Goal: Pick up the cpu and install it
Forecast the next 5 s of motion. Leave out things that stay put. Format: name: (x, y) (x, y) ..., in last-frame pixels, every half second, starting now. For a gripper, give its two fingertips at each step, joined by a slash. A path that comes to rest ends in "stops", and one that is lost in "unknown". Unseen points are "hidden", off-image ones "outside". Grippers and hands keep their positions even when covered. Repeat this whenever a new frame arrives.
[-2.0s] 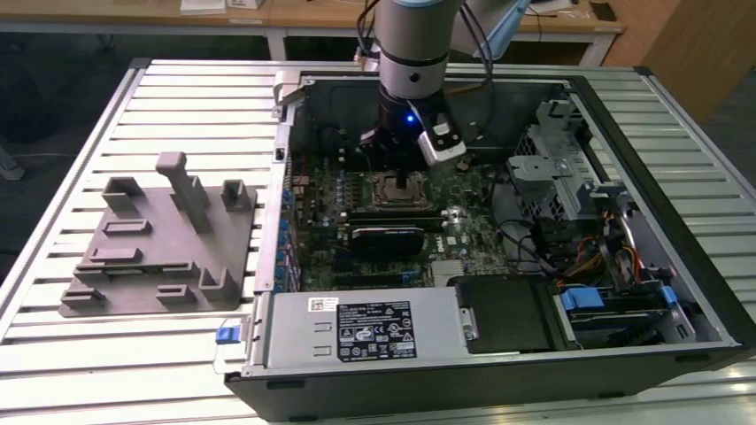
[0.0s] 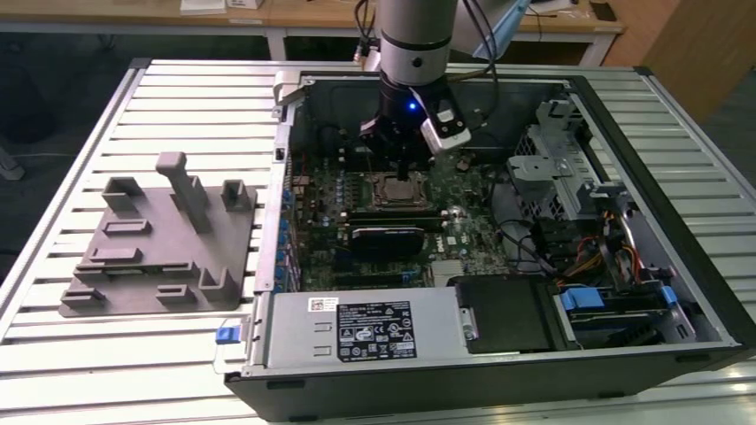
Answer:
gripper: (401, 180)/(401, 180) (401, 180)/(401, 180) (401, 180)/(401, 180) (398, 181)/(398, 181) (391, 181)/(391, 181) (381, 181)/(381, 181) (370, 181)/(370, 181) (362, 181)/(362, 181) (360, 178)/(360, 178) (360, 173)/(360, 173) (360, 168)/(360, 168)

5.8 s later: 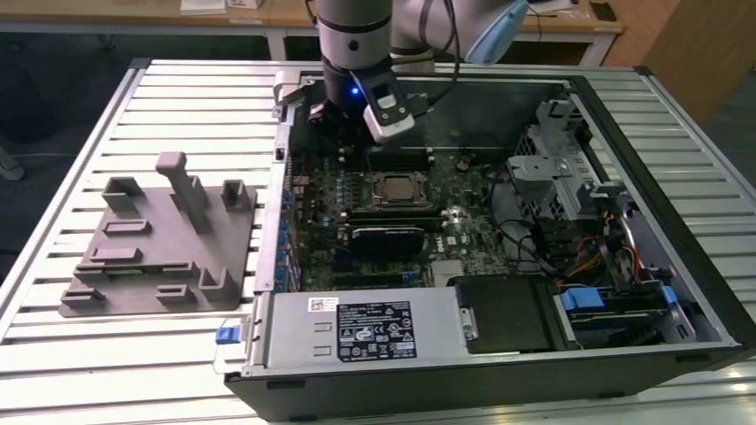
metal CPU socket lever: (369, 162) (369, 162) (369, 162) (369, 162) (369, 162) (369, 162) (369, 162) (372, 161) (379, 161) (390, 164) (392, 164)
gripper: (360, 164)/(360, 164) (358, 160)/(357, 160) (356, 156)/(356, 156) (355, 154)/(355, 154) (355, 153)/(355, 153) (355, 152)/(355, 152) (360, 152)/(359, 152) (367, 152)/(367, 152) (373, 152)/(373, 152) (379, 152)/(378, 152) (385, 152)/(384, 152)

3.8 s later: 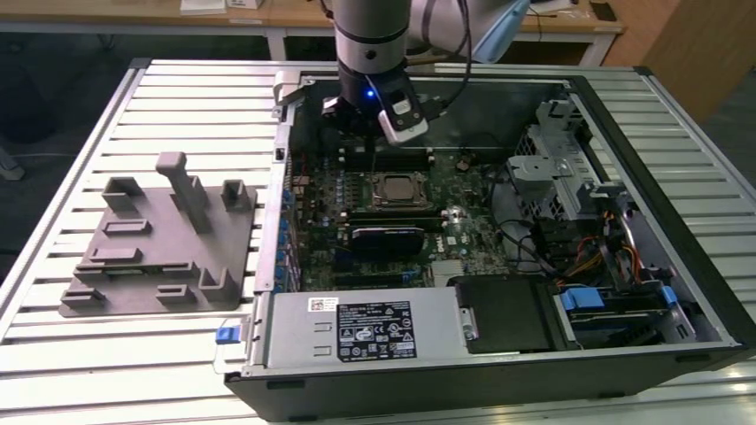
metal CPU socket lever: (374, 161) (386, 163) (392, 164) stops
gripper: (370, 152)/(370, 152) (376, 152)/(376, 152) (382, 152)/(382, 152) (389, 152)/(388, 152) (391, 152)/(391, 152) (391, 153)/(391, 153) stops

